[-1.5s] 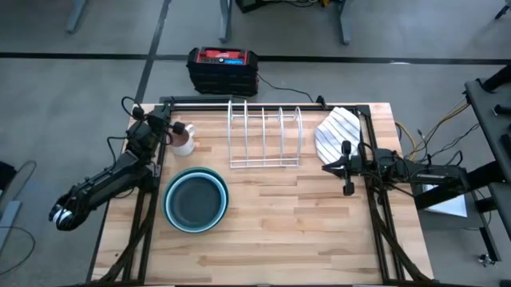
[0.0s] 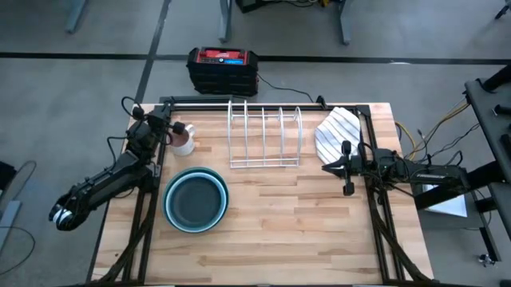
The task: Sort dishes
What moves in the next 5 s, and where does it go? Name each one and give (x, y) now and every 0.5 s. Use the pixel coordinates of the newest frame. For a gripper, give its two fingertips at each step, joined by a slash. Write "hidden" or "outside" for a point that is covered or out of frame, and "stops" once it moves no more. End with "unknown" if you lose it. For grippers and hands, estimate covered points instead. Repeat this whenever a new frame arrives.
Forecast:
robot's left gripper: (169, 104)/(169, 104) (171, 104)/(171, 104) (195, 119)/(195, 119) (190, 115)/(190, 115) (198, 132)/(198, 132) (193, 158)/(193, 158) (186, 171)/(186, 171) (192, 175)/(192, 175) (188, 180)/(188, 180) (184, 183)/(185, 183) (182, 179)/(187, 183)
robot's right gripper: (322, 168)/(322, 167) (322, 168)/(322, 167) (324, 163)/(324, 162) (324, 163)/(324, 162) (325, 157)/(325, 156) (335, 147)/(335, 146) (325, 149)/(325, 148) (315, 152)/(315, 151) stops

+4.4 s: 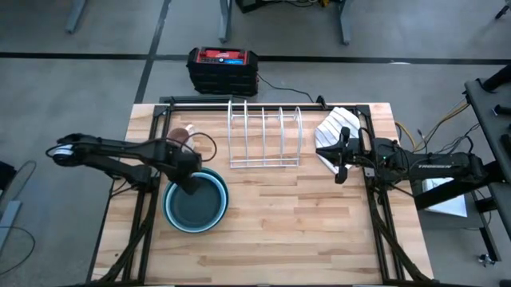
dark gray plate: (196, 202) (196, 202) (196, 202) (196, 202) (196, 202) (198, 199) (203, 191) (213, 174) (228, 157) (243, 143) (258, 129)
robot's left gripper: (185, 183)/(185, 183) (182, 179)/(186, 183) (181, 180)/(186, 184) (181, 180)/(185, 184) (182, 181)/(186, 184) (184, 183)/(184, 183) (183, 177)/(183, 177) (193, 159)/(193, 159) (218, 123)/(218, 123) (234, 99)/(234, 99) (240, 103)/(240, 103)
robot's right gripper: (315, 151)/(316, 150) (315, 151)/(315, 150) (315, 151)/(315, 150) (315, 152)/(315, 151) (315, 152)/(315, 151) (315, 152)/(315, 151) (315, 152)/(315, 152) (315, 153)/(315, 152) (320, 142)/(320, 141) (319, 133)/(319, 132) (298, 132)/(301, 124)

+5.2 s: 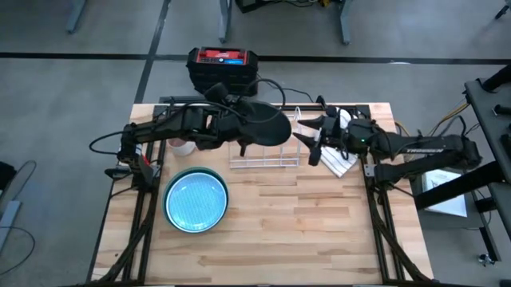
dark gray plate: (264, 124) (266, 104) (274, 95) (279, 124) (281, 145) (286, 157) (290, 152) (302, 143) (311, 150) (318, 162) (316, 160)
robot's left gripper: (244, 103)/(244, 103) (242, 86)/(242, 86) (251, 84)/(251, 84) (253, 115)/(253, 115) (248, 144)/(248, 144) (256, 155)/(256, 155) (257, 145)/(257, 145) (270, 138)/(270, 138) (282, 148)/(282, 148) (285, 158)/(292, 165) (296, 170)/(302, 178)
robot's right gripper: (293, 133)/(297, 121) (304, 128)/(311, 114) (313, 130)/(319, 118) (327, 144)/(331, 131) (326, 165)/(326, 152) (322, 164)/(324, 151) (323, 160)/(325, 147) (325, 154)/(329, 138) (325, 148)/(326, 144) (328, 153)/(328, 151) (326, 162)/(326, 160)

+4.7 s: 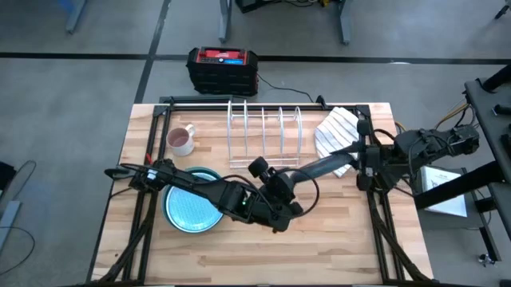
dark gray plate: (322, 167) (312, 156) (303, 144) (293, 132) (290, 127) (287, 123) (290, 120) (303, 121) stops
robot's left gripper: (290, 167)/(297, 176) (296, 170)/(297, 172) (285, 161)/(286, 162) (276, 139)/(278, 139) (273, 128)/(274, 128) (273, 130)/(274, 130) (276, 133)/(278, 133) (290, 131)/(292, 131) (289, 133)/(291, 133) (288, 133)/(289, 133) (288, 128)/(290, 128)
robot's right gripper: (330, 158)/(330, 156) (323, 159)/(323, 157) (330, 136)/(334, 124) (335, 140)/(340, 128) (337, 140)/(342, 129) (336, 144)/(340, 132) (335, 145)/(340, 133) (334, 147)/(339, 136) stops

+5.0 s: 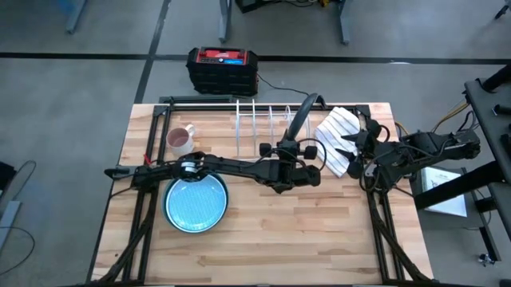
dark gray plate: (304, 119) (304, 119) (304, 120) (301, 120) (295, 123) (294, 147) (294, 147) (294, 142) (294, 136) (295, 124) (295, 122)
robot's left gripper: (288, 128)/(290, 128) (288, 129)/(291, 129) (288, 130)/(291, 130) (289, 130)/(292, 131) (287, 130)/(294, 131) (286, 130)/(294, 131) (287, 130)/(294, 131) (286, 123)/(294, 124) (286, 120)/(295, 121) (288, 127)/(300, 130) (289, 140)/(299, 146)

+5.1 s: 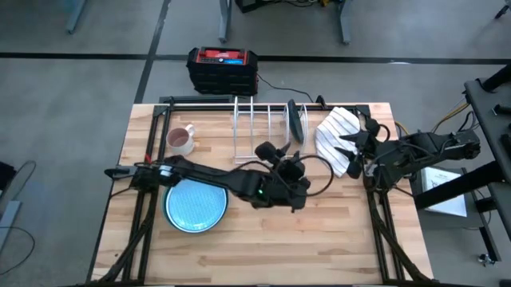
robot's left gripper: (291, 143)/(298, 150) (276, 139)/(276, 140) (258, 114)/(258, 114) (248, 101)/(248, 101) (244, 96)/(244, 97) (239, 92)/(239, 92) (239, 93)/(239, 93) (239, 93)/(239, 93) (239, 93)/(239, 93) (239, 94)/(239, 95) (238, 97)/(238, 97)
robot's right gripper: (334, 147)/(338, 138) (323, 138)/(323, 138) (310, 125)/(310, 125) (298, 119)/(298, 119) (295, 116)/(295, 116) (296, 118)/(296, 118) (295, 122)/(295, 122) (295, 129)/(295, 129) (299, 127)/(299, 127) (294, 113)/(294, 113) (292, 117)/(292, 117)

